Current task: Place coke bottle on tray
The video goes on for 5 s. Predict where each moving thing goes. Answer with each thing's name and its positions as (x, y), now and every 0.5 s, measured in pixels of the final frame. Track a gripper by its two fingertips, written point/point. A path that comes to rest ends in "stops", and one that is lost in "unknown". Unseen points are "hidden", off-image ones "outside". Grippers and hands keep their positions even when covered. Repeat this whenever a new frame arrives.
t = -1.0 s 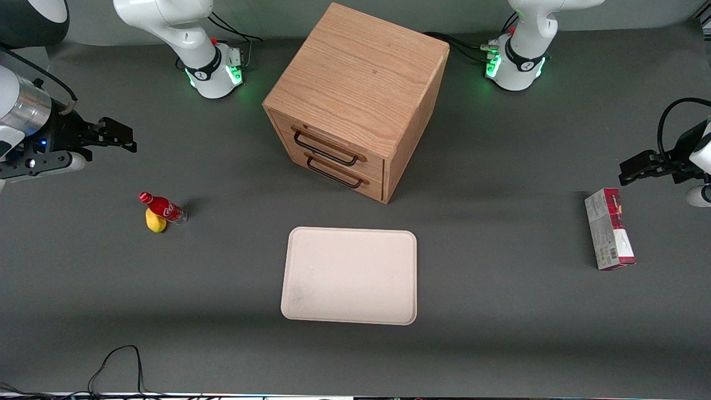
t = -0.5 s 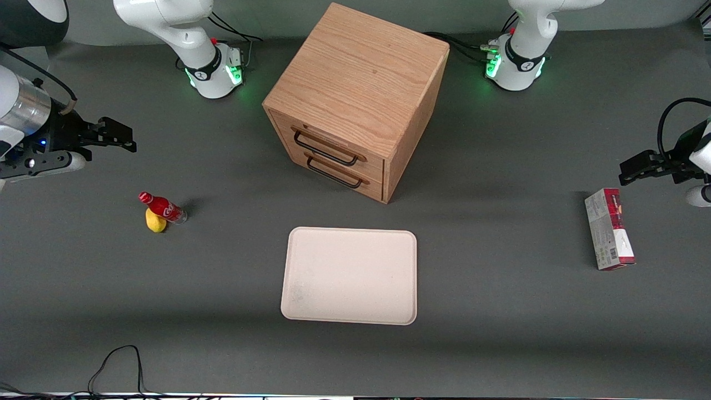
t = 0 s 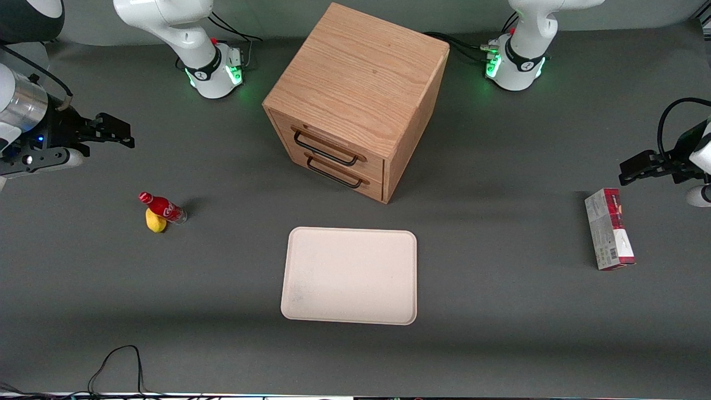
red coke bottle: (166, 209) (166, 209) (166, 209) (166, 209) (166, 209) (166, 209) (166, 209) (163, 208) (149, 205) (136, 202) (123, 201)
gripper: (91, 152)/(132, 144) (89, 152)/(130, 144) (32, 155)/(75, 146) (33, 160)/(76, 151) (80, 190)/(117, 182) (122, 204)/(154, 198) (130, 203)/(160, 196) (137, 202)/(158, 197) (143, 201)/(154, 199) (132, 199)/(142, 197) (85, 186)/(98, 184)

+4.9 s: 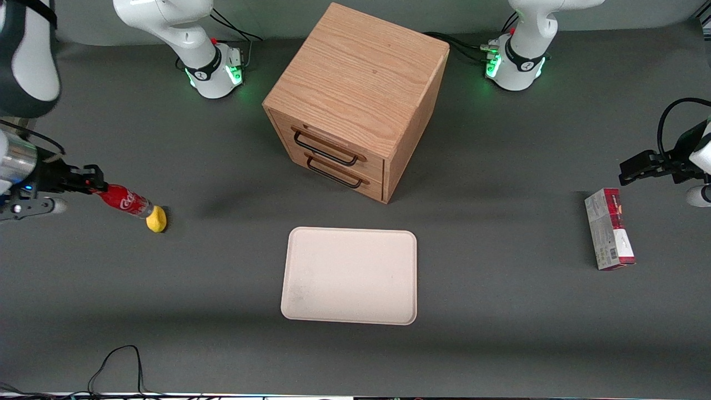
red coke bottle: (124, 200) (117, 206) (187, 238) (260, 289) (275, 291) (287, 290) (295, 290) stops
gripper: (92, 190)/(105, 187) (79, 197)/(93, 195) (159, 232)/(172, 233) (238, 279)/(248, 283) (269, 286)/(279, 291) (276, 285)/(286, 289) (272, 285)/(290, 293) (265, 281)/(295, 295) (265, 281)/(295, 295) (225, 268)/(259, 277) (136, 207)/(174, 203)

